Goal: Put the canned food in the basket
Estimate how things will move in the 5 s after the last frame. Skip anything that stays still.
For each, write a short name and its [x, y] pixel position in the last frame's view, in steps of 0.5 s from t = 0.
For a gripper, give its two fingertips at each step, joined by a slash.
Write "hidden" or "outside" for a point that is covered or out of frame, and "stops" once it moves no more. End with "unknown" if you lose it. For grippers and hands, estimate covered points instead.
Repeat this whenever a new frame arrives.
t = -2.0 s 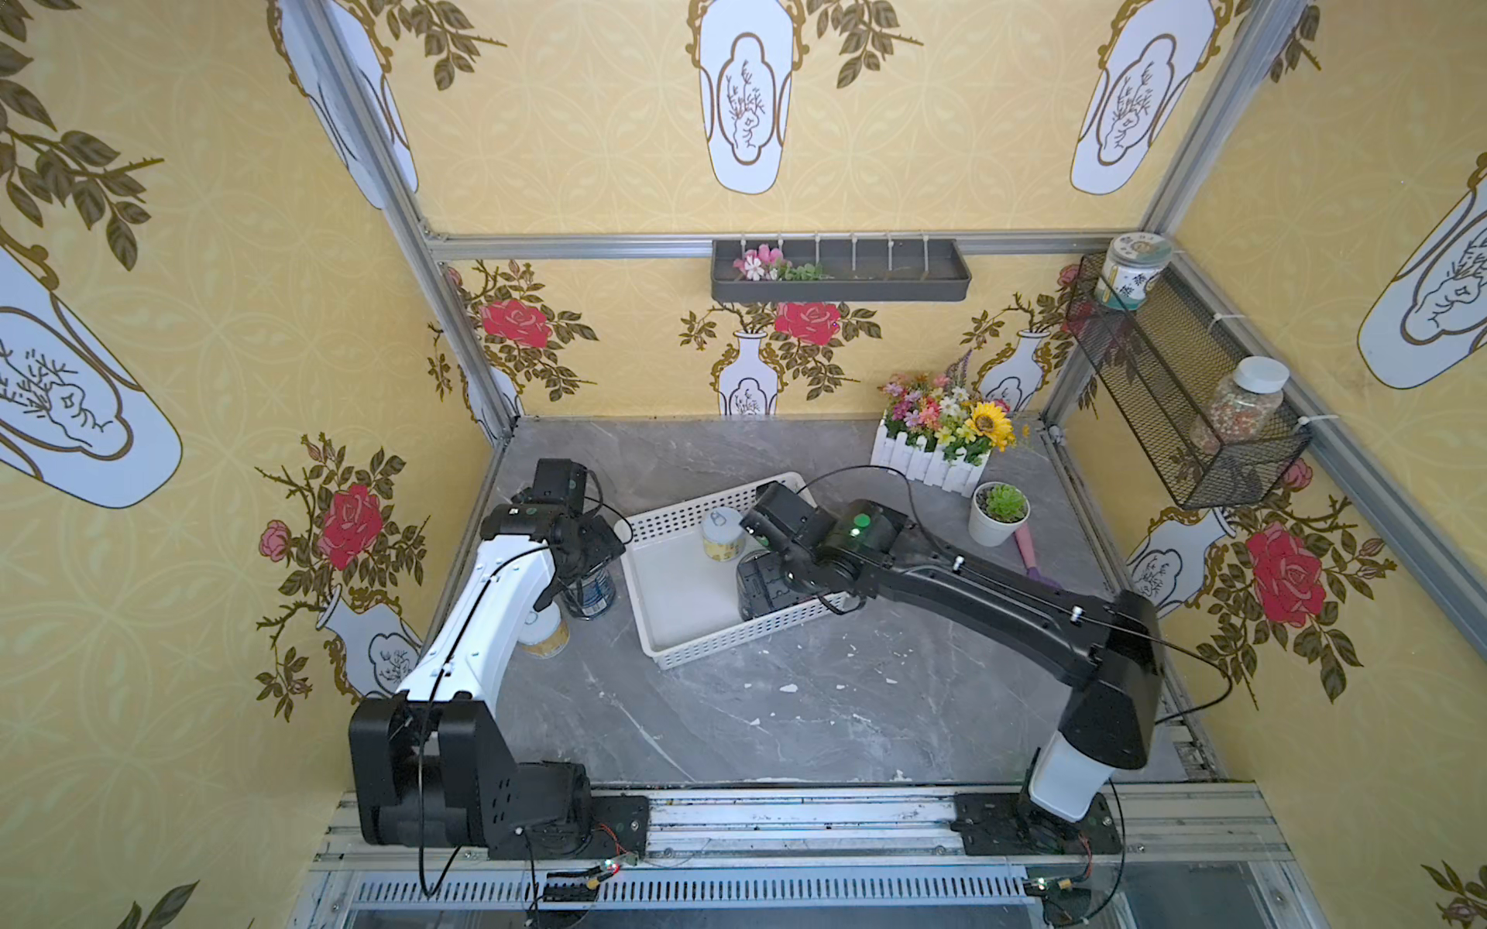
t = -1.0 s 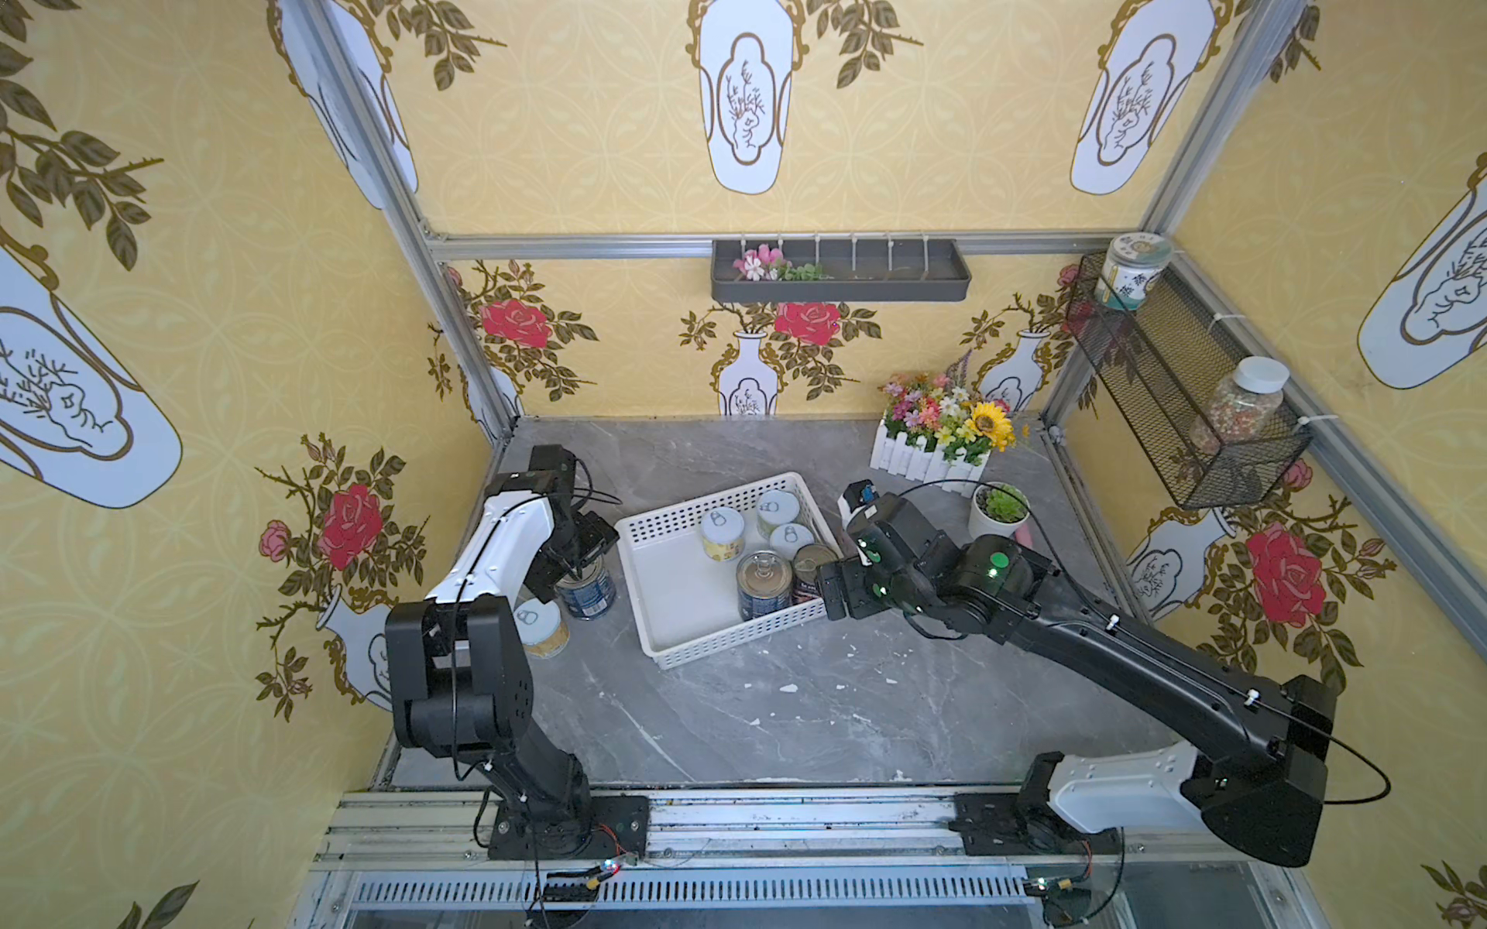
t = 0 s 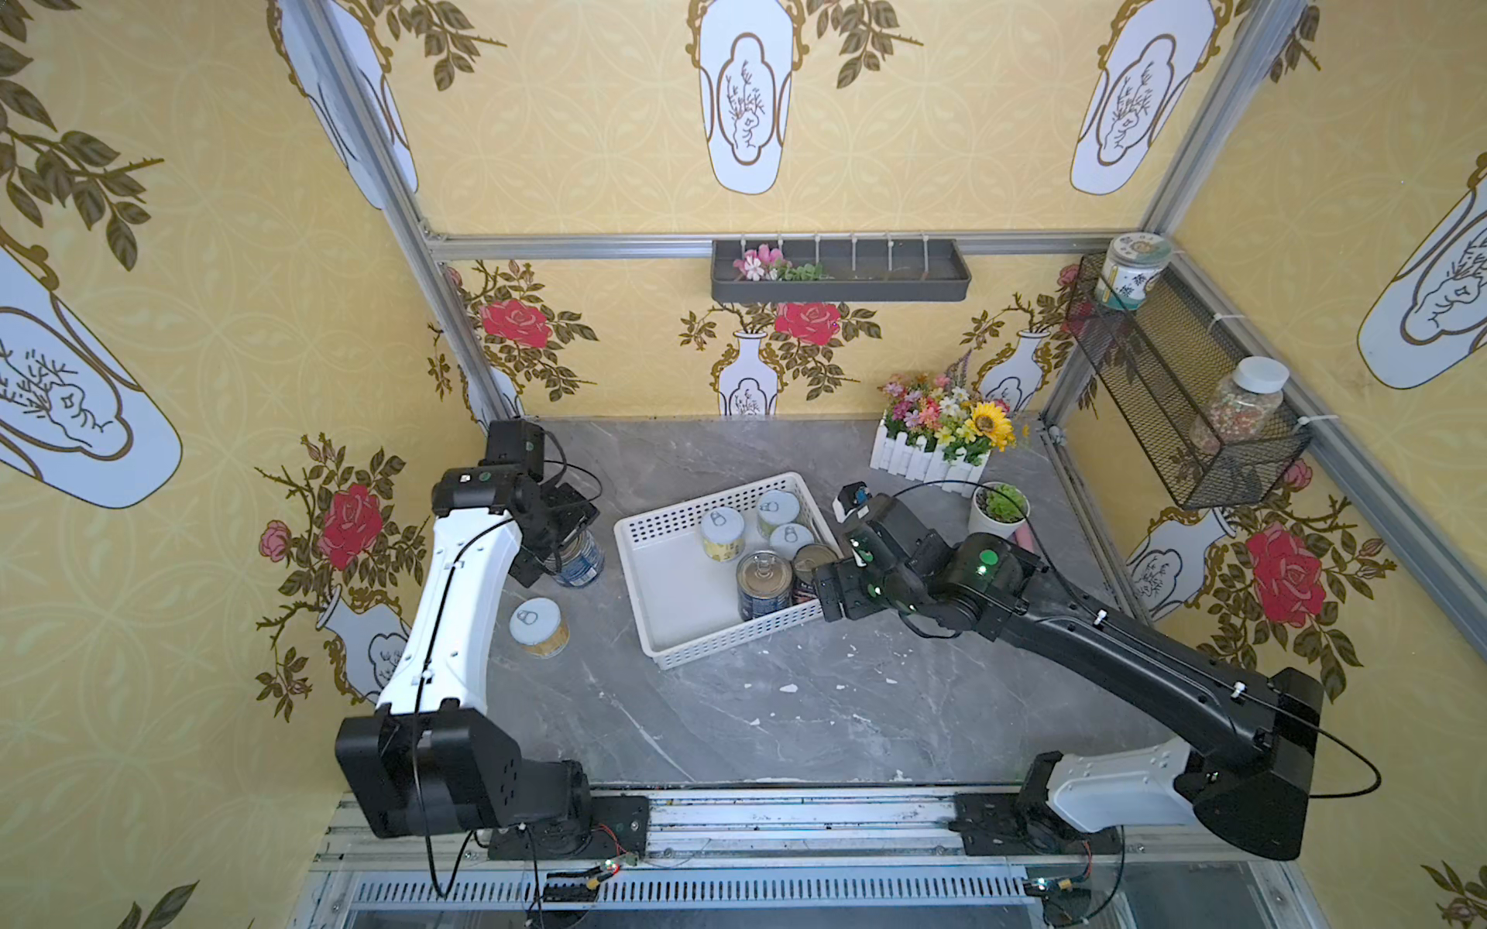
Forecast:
large blue can: [576, 560] [662, 571] [688, 597] [706, 606] stops
robot's left gripper: [543, 566]/[585, 522] [624, 584]/[667, 539] [654, 606]/[697, 564] [675, 615]/[720, 578] [689, 621]/[734, 589] [690, 620]/[736, 589] [692, 601]/[745, 564] [664, 580]/[718, 538] [553, 638]/[589, 577] [528, 654]/[547, 589] [546, 664]/[563, 604]
robot's right gripper: [814, 585]/[874, 566] [821, 579]/[883, 561] [826, 577]/[887, 560] [823, 580]/[884, 563] [823, 580]/[883, 563] [821, 582]/[881, 564] [821, 582]/[881, 565] [875, 550]/[937, 549] [881, 545]/[941, 552] [874, 551]/[931, 557] [872, 552]/[929, 557]

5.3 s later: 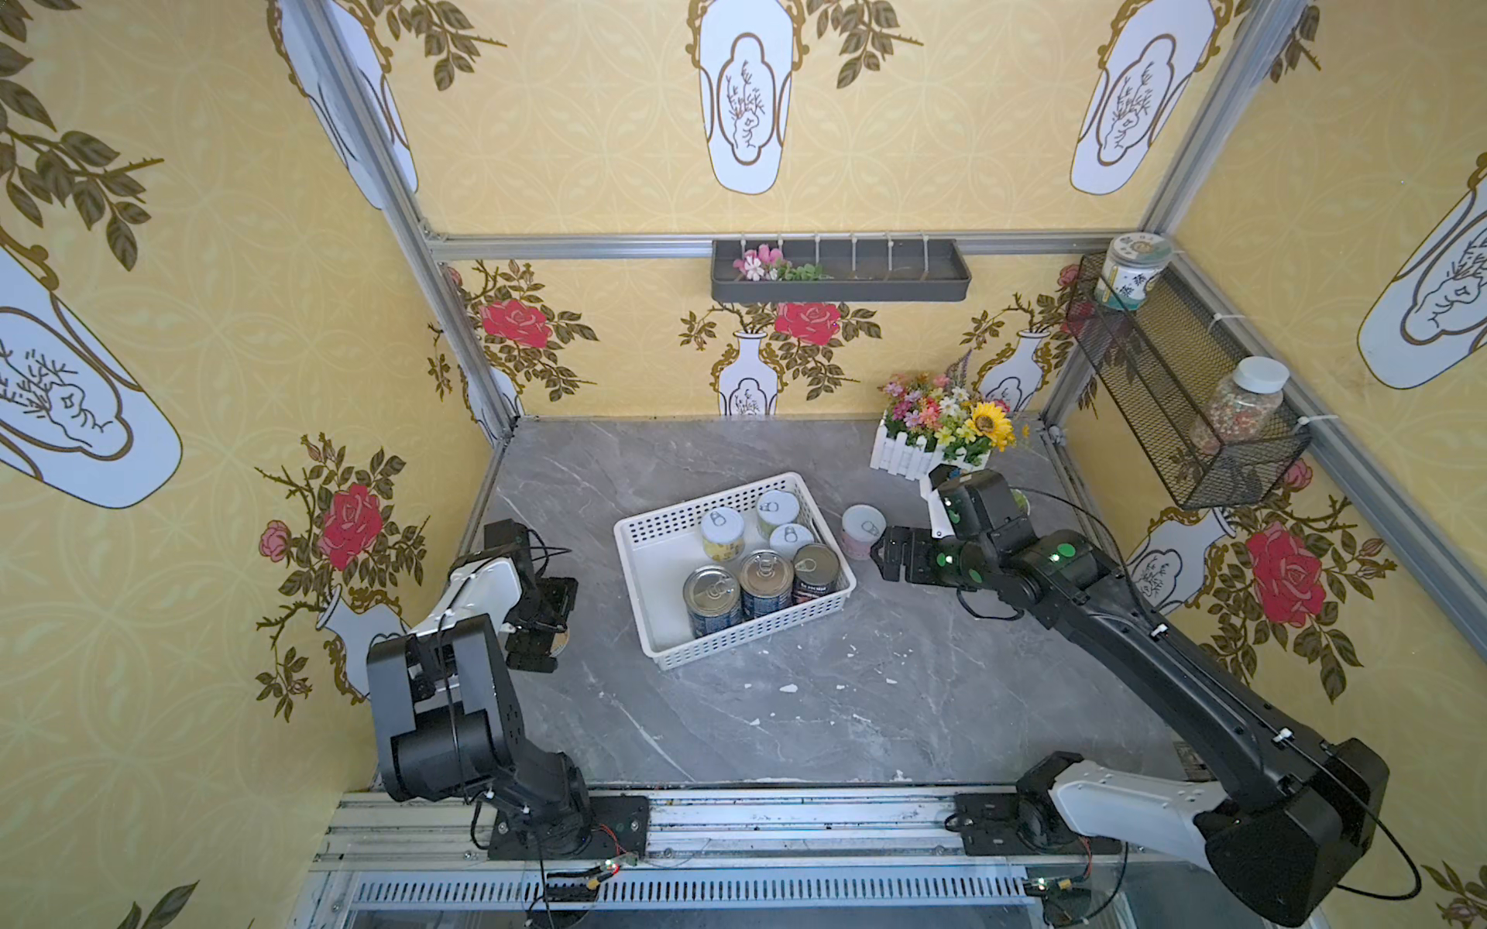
small orange-yellow can: [539, 627] [544, 632] [544, 633] [544, 613] [579, 530] [653, 511] [680, 528] [694, 523] [688, 517] [665, 541] [666, 546]
robot's left gripper: [553, 666]/[569, 610] [540, 661]/[560, 604] [539, 656]/[555, 615] [539, 641]/[555, 595] [558, 548]/[578, 499] [650, 532]/[676, 491] [670, 546]/[695, 510] [688, 545]/[711, 511] [687, 540]/[711, 506] [651, 560]/[678, 528] [657, 569]/[684, 540]

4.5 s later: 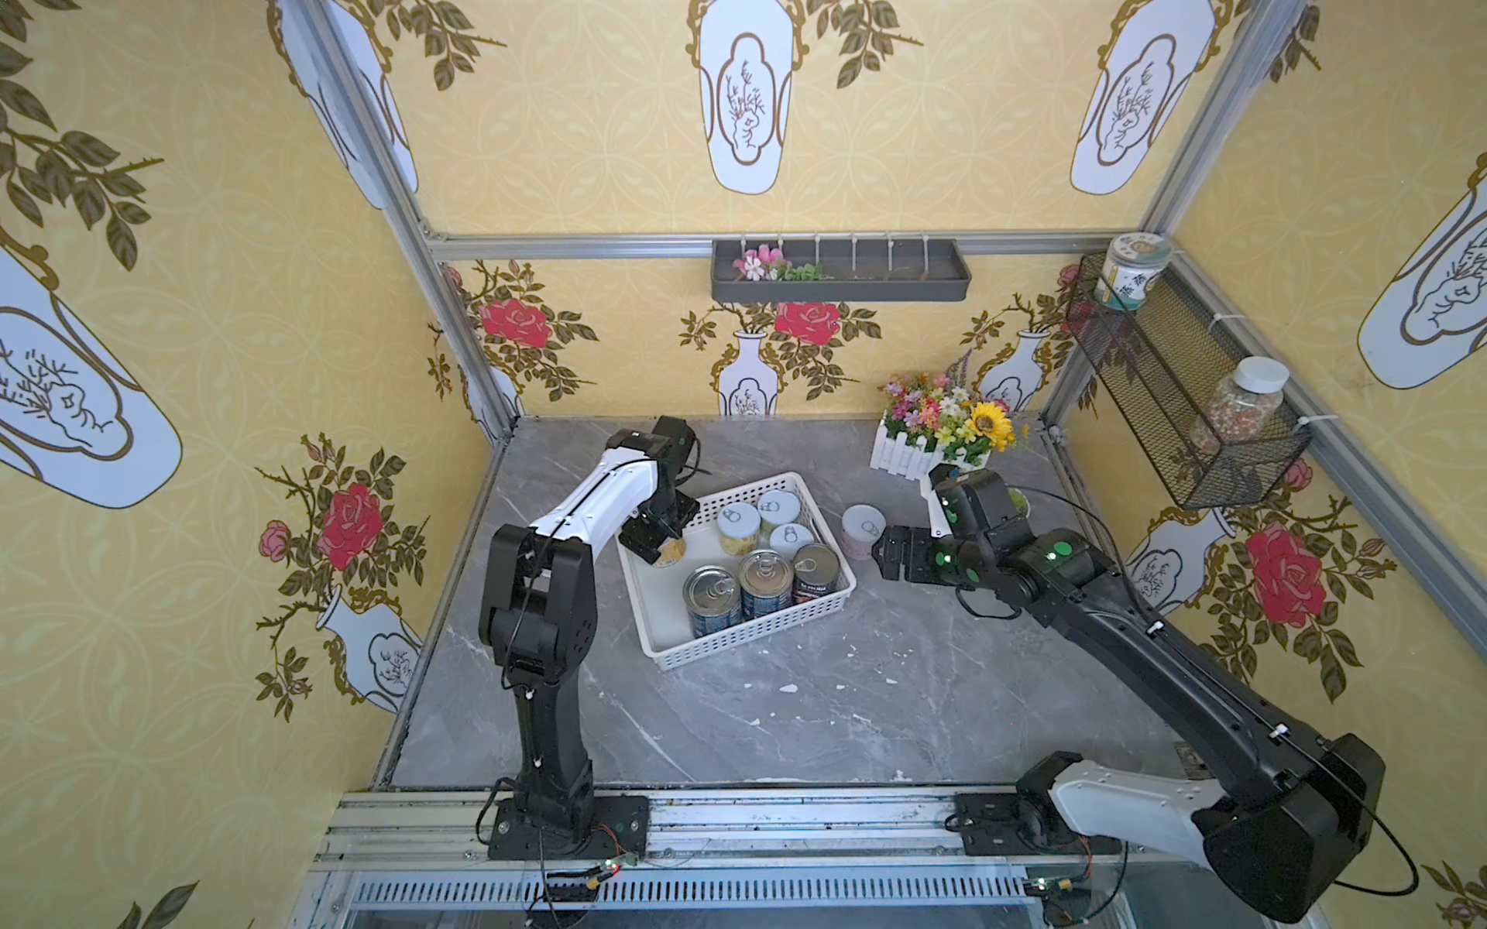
robot's left gripper: [651, 560]/[678, 528] [657, 569]/[684, 540] [654, 565]/[682, 536] [649, 566]/[685, 531] [653, 565]/[691, 526] [635, 565]/[679, 520] [577, 594]/[637, 560] [557, 594]/[618, 557] stops
robot's right gripper: [873, 551]/[931, 556] [873, 551]/[931, 556] [872, 552]/[930, 557] [872, 552]/[930, 557] [872, 552]/[930, 557] [878, 541]/[937, 548] [870, 506]/[927, 516] [848, 510]/[901, 518] [839, 518]/[890, 524] [841, 520]/[883, 524] [850, 512]/[894, 516]

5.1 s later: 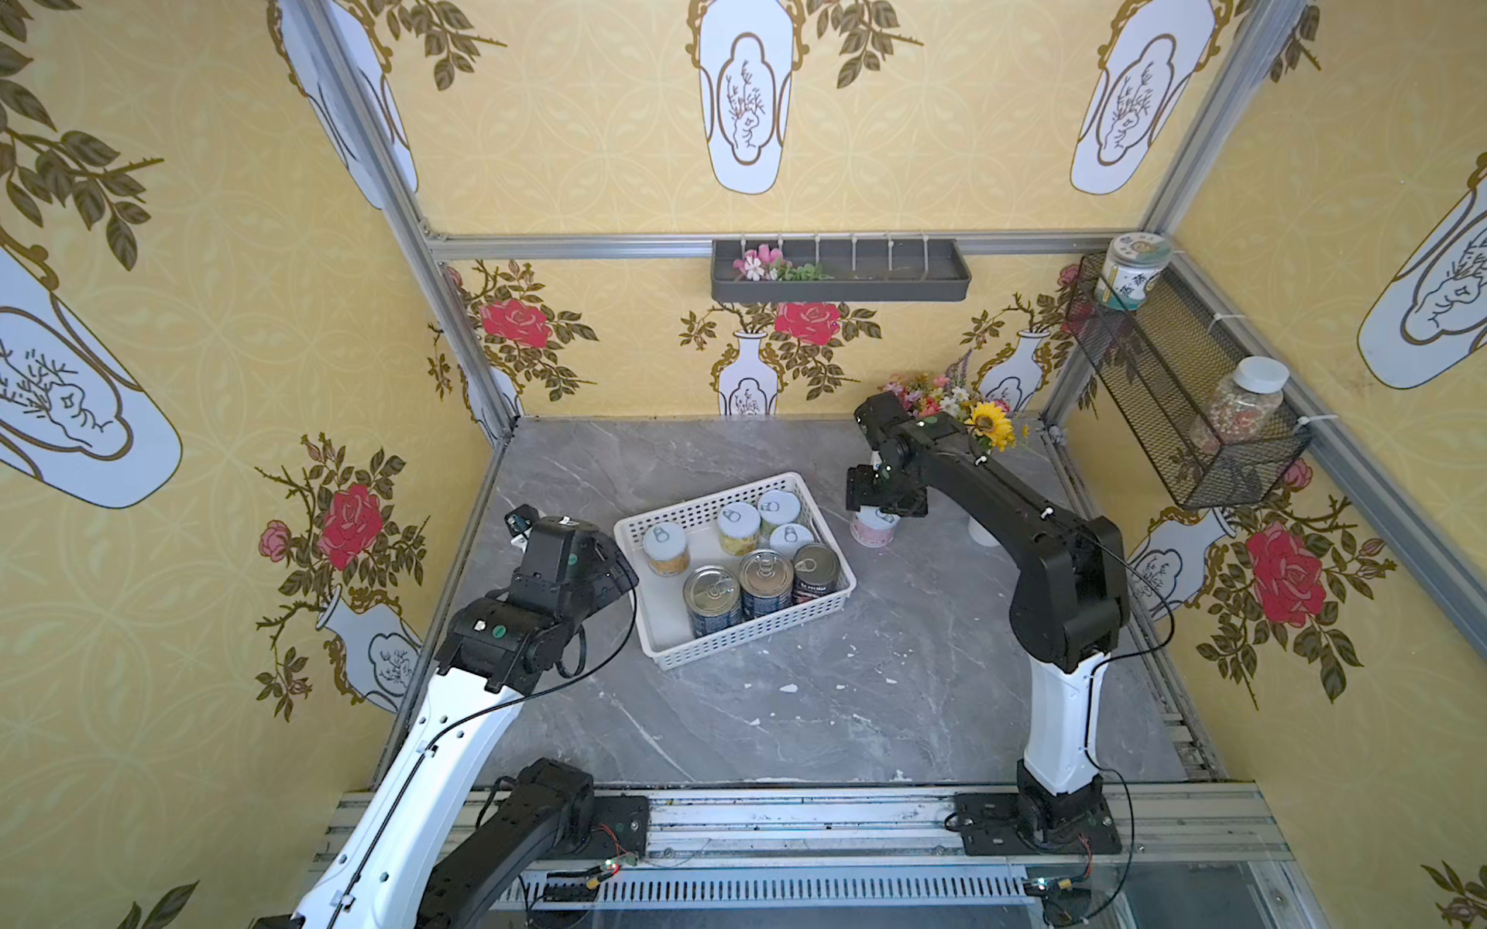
small pink can: [876, 523] [832, 506] hidden hidden hidden hidden [670, 584] stops
robot's left gripper: [557, 594]/[618, 557] [556, 594]/[617, 557] [534, 597]/[594, 554] [518, 601]/[576, 553] [517, 601]/[576, 553] [516, 602]/[574, 553] [517, 602]/[575, 553] [517, 602]/[575, 553] [516, 602]/[574, 553] [556, 581]/[610, 542] [530, 616]/[584, 578]
robot's right gripper: [854, 505]/[898, 509] [806, 492]/[856, 487] [715, 543]/[766, 525] [643, 605]/[691, 578] [636, 576]/[680, 554] [635, 573]/[676, 549] [650, 579]/[691, 555] [656, 582]/[701, 556] [652, 531]/[708, 499] [820, 538]/[885, 506] [922, 552]/[985, 544]

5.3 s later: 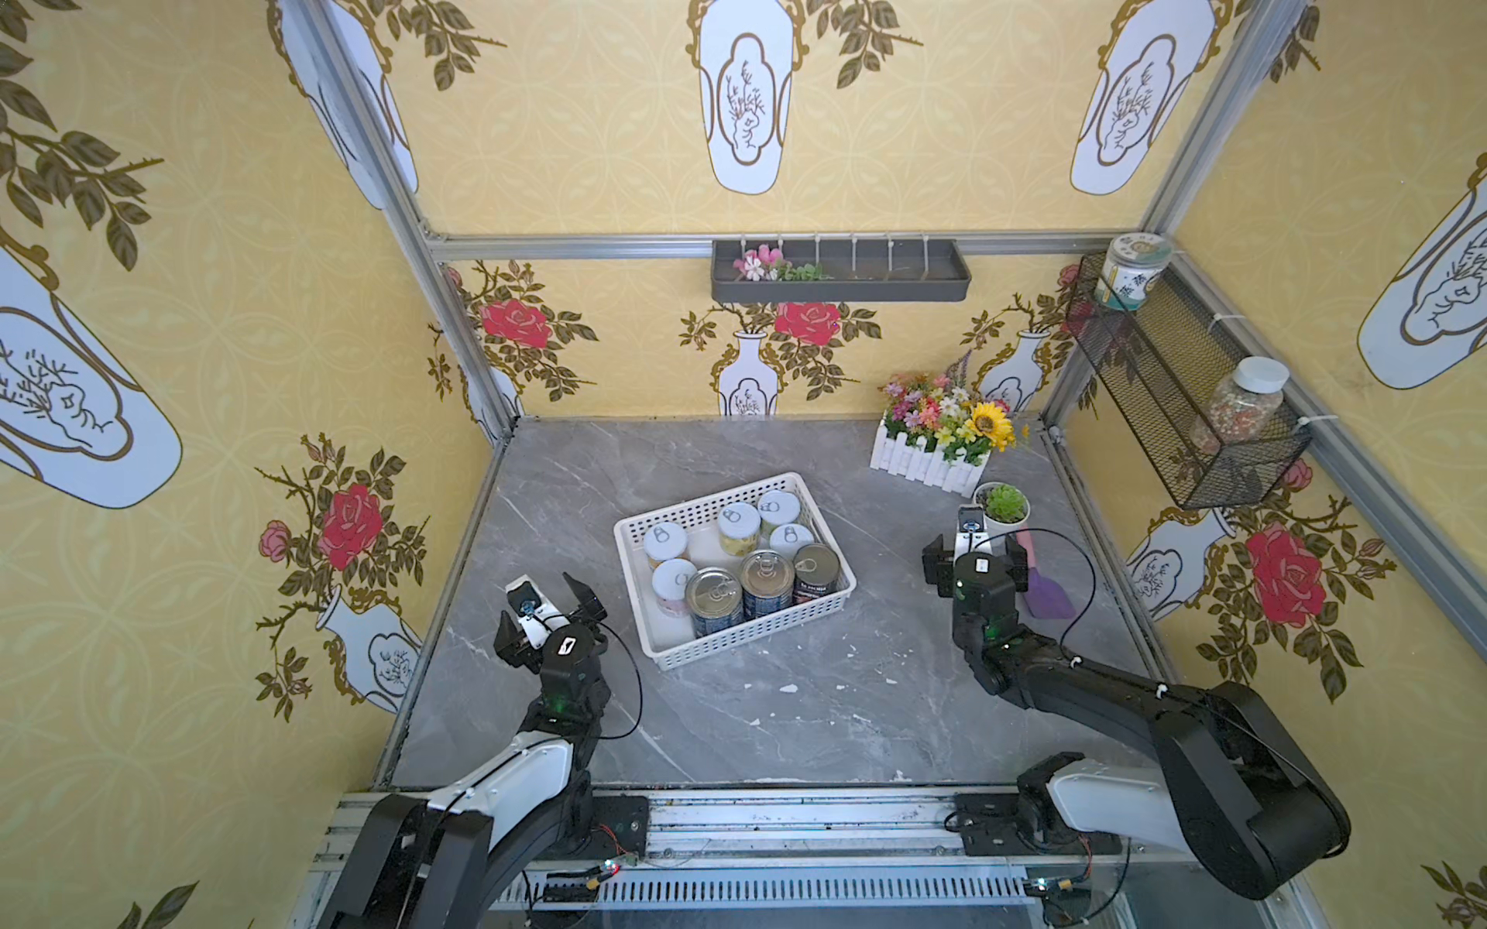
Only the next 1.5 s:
robot's left gripper: [507, 611]/[566, 576] [533, 585]/[592, 563] stops
robot's right gripper: [944, 538]/[1007, 539] [972, 534]/[1033, 546] [974, 567]/[1032, 577] [957, 565]/[1014, 570]

